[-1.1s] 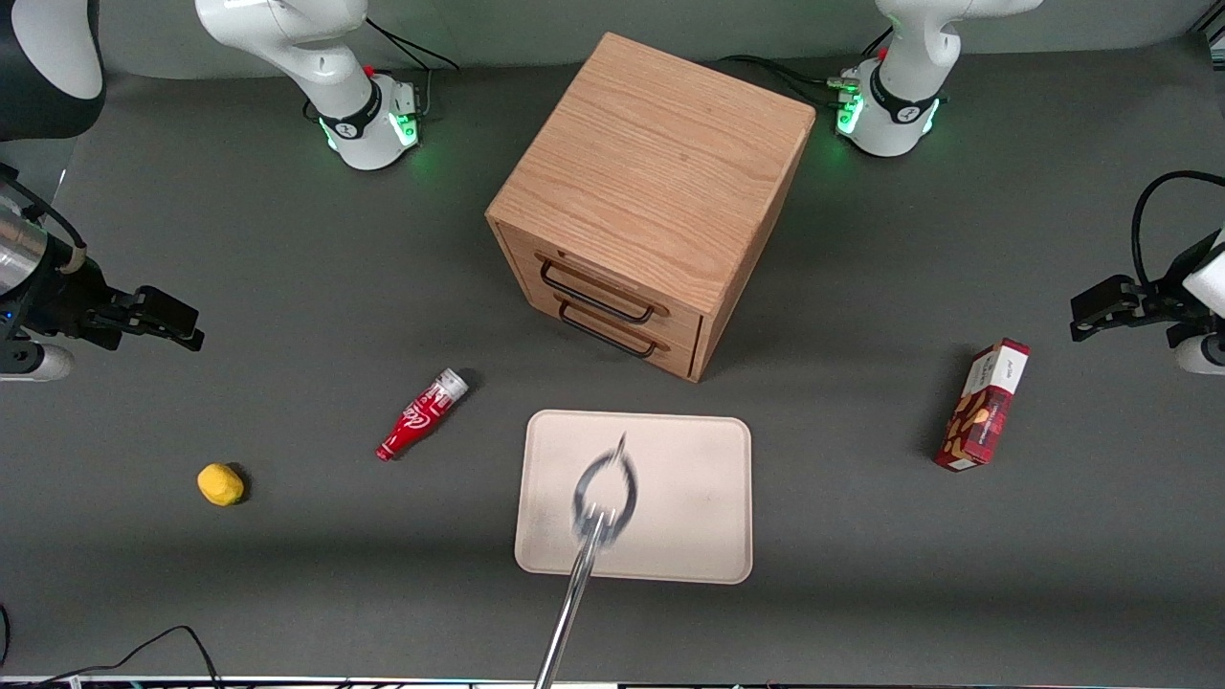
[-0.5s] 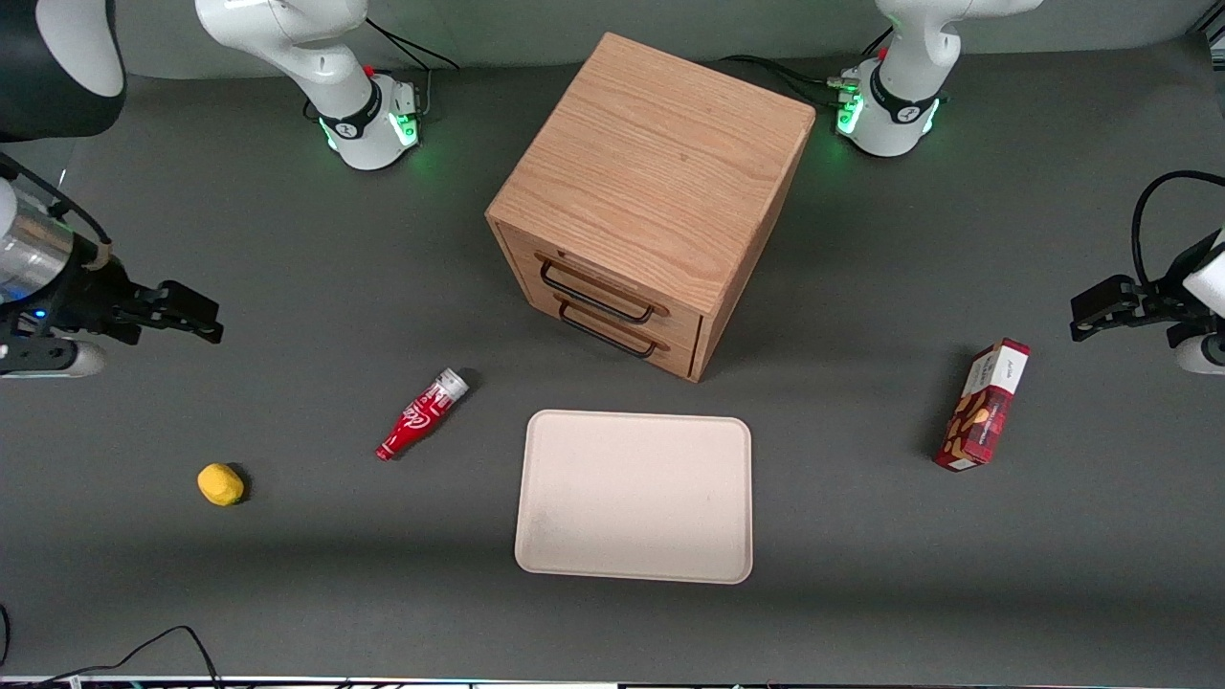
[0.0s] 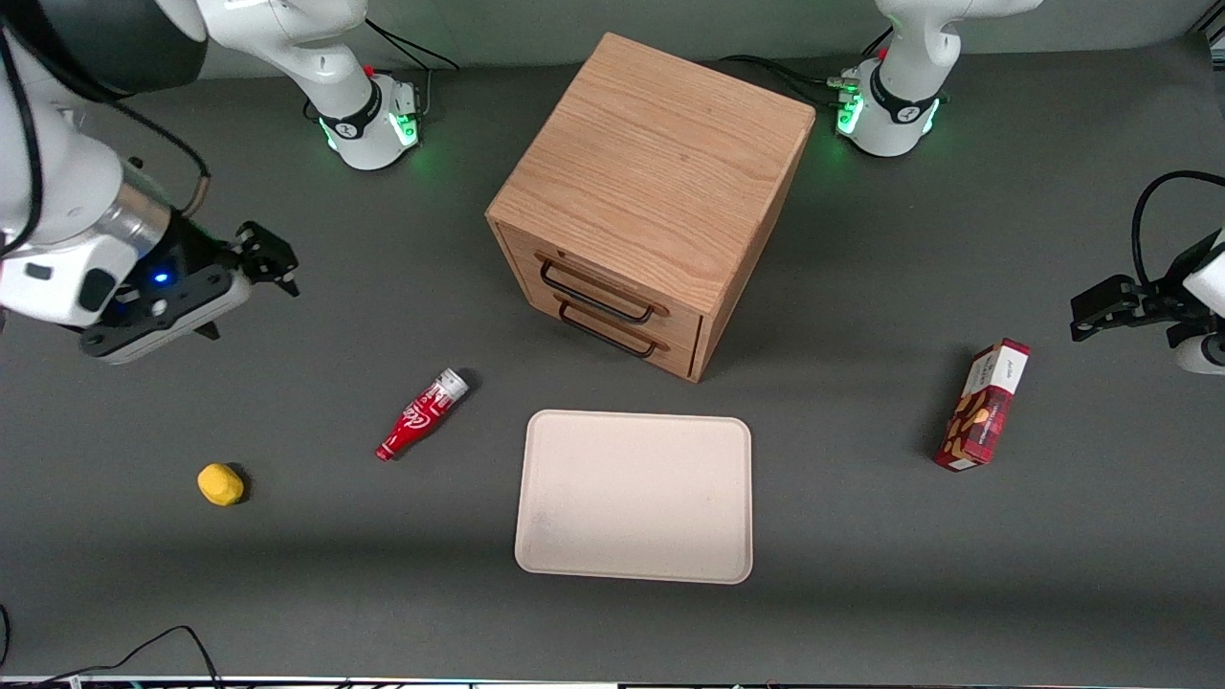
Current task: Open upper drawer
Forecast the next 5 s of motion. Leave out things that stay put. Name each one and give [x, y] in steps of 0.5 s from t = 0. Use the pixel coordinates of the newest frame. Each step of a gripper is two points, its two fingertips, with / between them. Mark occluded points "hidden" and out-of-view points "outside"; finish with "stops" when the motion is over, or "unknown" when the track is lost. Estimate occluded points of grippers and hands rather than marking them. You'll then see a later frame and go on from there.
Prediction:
wooden upper drawer with black handle: [634, 228] [634, 228] [634, 228] [634, 228] [634, 228] [634, 228] [628, 237] [610, 271] [591, 304] [578, 326] [574, 331]
gripper: [220, 332]/[293, 292] [357, 295]/[415, 239] [467, 332]/[510, 271] [538, 342]/[570, 283] [557, 345]/[584, 286] [563, 349]/[588, 292] [570, 354]/[593, 297] [553, 391]/[576, 335] [527, 438]/[553, 381] [508, 470]/[538, 412] [507, 472]/[539, 414]

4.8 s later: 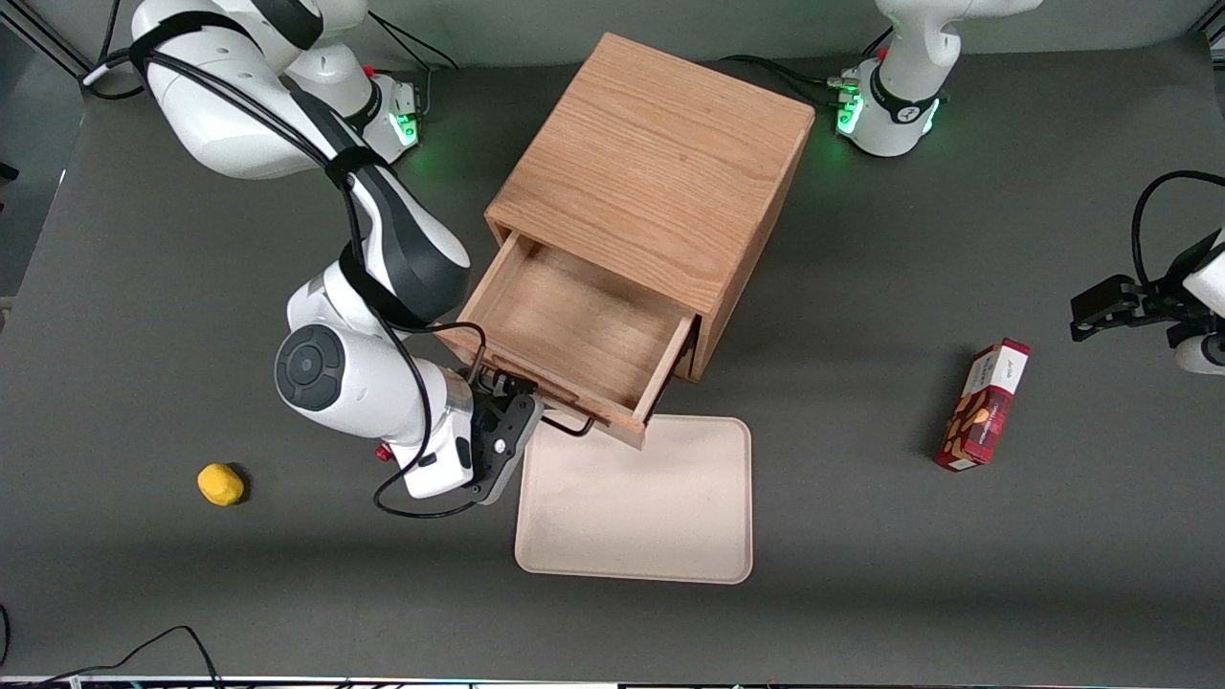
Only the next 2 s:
gripper: [506, 472]/[537, 414] [501, 466]/[537, 405] [387, 407]/[448, 350] [199, 350]/[282, 322] [102, 331]/[183, 325]

